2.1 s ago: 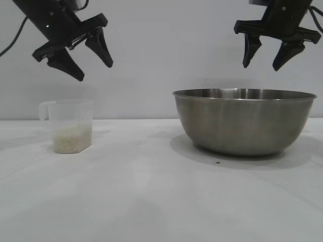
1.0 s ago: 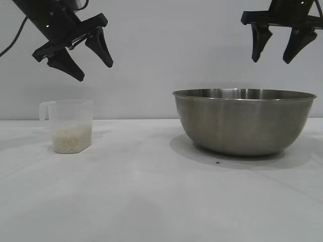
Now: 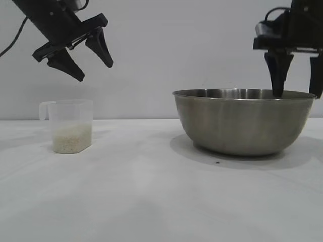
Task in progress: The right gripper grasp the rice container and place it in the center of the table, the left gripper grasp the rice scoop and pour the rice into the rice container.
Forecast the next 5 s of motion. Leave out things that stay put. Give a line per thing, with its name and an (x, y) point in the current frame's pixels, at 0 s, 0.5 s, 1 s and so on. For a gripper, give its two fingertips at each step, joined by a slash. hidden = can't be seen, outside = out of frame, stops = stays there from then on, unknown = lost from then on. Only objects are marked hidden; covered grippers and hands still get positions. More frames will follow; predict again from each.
stainless steel bowl: (244, 120) (244, 120) (237, 117) (228, 112) (205, 92) (183, 101) (180, 117) (174, 126) stops
right gripper: (278, 97)/(316, 98) (286, 120)/(307, 121) (288, 116)/(298, 117) (279, 110)/(288, 111) (258, 98)/(264, 99) (242, 103)/(249, 105) (242, 116)/(249, 118) (224, 117)/(245, 124) (214, 98)/(253, 113) outside outside

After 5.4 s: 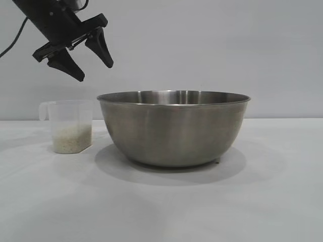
left gripper: (82, 80)/(111, 67) (82, 80)/(111, 67) (82, 80)/(111, 67) (82, 80)/(111, 67) (82, 80)/(111, 67) (81, 68)/(109, 54) (63, 42)/(92, 31) (23, 25)/(56, 15) outside outside outside

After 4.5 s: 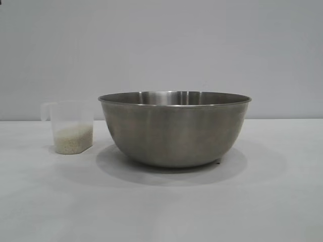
left gripper: outside outside outside outside (12, 106)/(0, 98) (30, 106)/(28, 93) (43, 105)/(37, 110) (55, 113)/(44, 111) (48, 117)/(38, 114) (47, 118)/(38, 114) (51, 115)/(42, 113)

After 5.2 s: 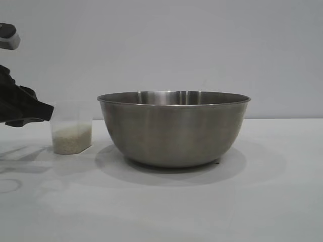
clear plastic measuring cup: (70, 126) (70, 126) (72, 126) (76, 126) (83, 123) (86, 108) (102, 60) (126, 42) (137, 38) (139, 42) (145, 45)
left gripper: (52, 114)/(43, 112) (53, 116)/(44, 113) (62, 122)/(50, 115) (69, 120)/(57, 112) (79, 114)/(68, 106) (81, 98)/(73, 89) (94, 51)/(91, 38) (125, 18)/(117, 9) (144, 11)/(143, 3) (151, 15)/(152, 7) (157, 18)/(160, 10)

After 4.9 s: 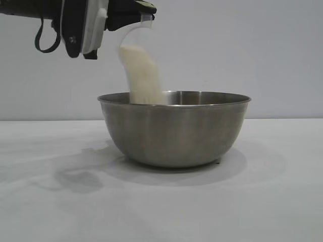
clear plastic measuring cup: (142, 45) (153, 45) (154, 44) (154, 44) (158, 34) (121, 22) (72, 38) (71, 95) (63, 119) (63, 127) (68, 128)
left gripper: (153, 18)/(156, 10) (170, 17)/(173, 9) (176, 19)/(180, 10) (176, 18)/(180, 10) (165, 11)/(166, 2) (113, 27)/(109, 3) (88, 30)/(78, 27) (80, 84)/(70, 80) (71, 101)/(60, 98) (67, 114)/(55, 110) (68, 119)/(51, 112)

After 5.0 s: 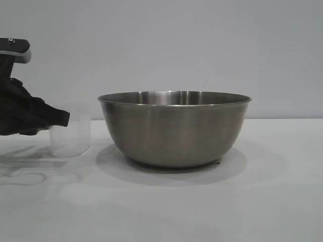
left gripper: (68, 119)/(50, 112) (51, 124)/(37, 122) (31, 106)/(30, 92) (50, 45)/(31, 17) (52, 31)/(20, 31) (46, 55)/(10, 59) outside outside outside outside outside

